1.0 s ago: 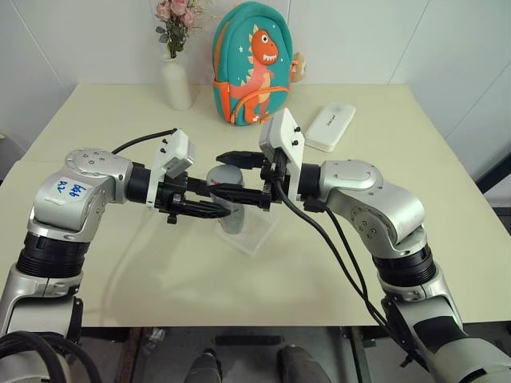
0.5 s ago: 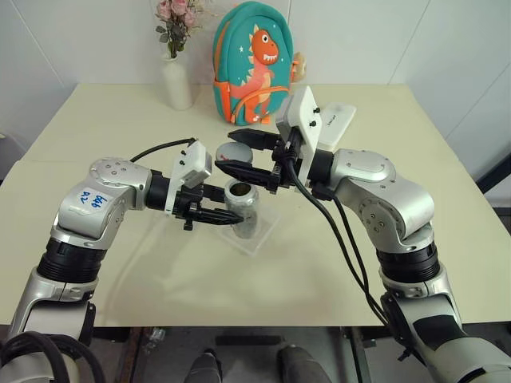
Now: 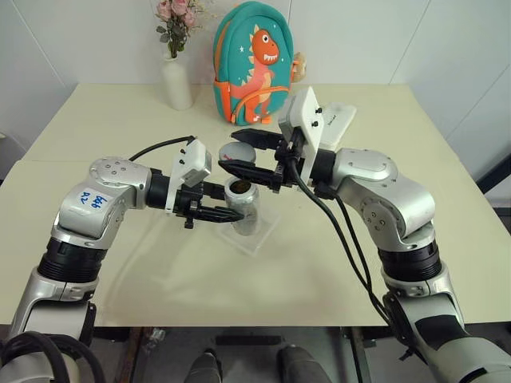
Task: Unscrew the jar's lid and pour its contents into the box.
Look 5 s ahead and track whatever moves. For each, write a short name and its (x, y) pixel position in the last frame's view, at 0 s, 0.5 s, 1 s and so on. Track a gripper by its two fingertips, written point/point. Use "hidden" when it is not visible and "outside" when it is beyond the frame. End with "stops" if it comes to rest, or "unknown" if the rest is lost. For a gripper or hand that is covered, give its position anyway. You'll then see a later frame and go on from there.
silver jar: (243, 206) (227, 197) (209, 185) (194, 176) (204, 154) (241, 168) (269, 174) (276, 172) (290, 148) (289, 168) (249, 142)
round grey lid: (237, 155) (271, 174) (307, 197) (338, 218) (339, 226) stops
left gripper: (244, 216)/(243, 195) (229, 208)/(228, 187) (212, 197)/(210, 177) (199, 188)/(196, 168) (206, 168)/(205, 148) (244, 156)/(228, 166) (276, 172)/(270, 168) (280, 176)/(275, 171) (291, 158)/(285, 144) (288, 177)/(283, 164) (247, 137)/(252, 150)
right gripper: (218, 163)/(231, 135) (252, 177)/(267, 155) (291, 197)/(307, 181) (322, 214)/(340, 203) (318, 226)/(343, 209) (315, 217)/(335, 189) (310, 216)/(328, 188) (323, 245)/(327, 208) (338, 252)/(339, 214) (343, 250)/(345, 213) (337, 243)/(342, 207)

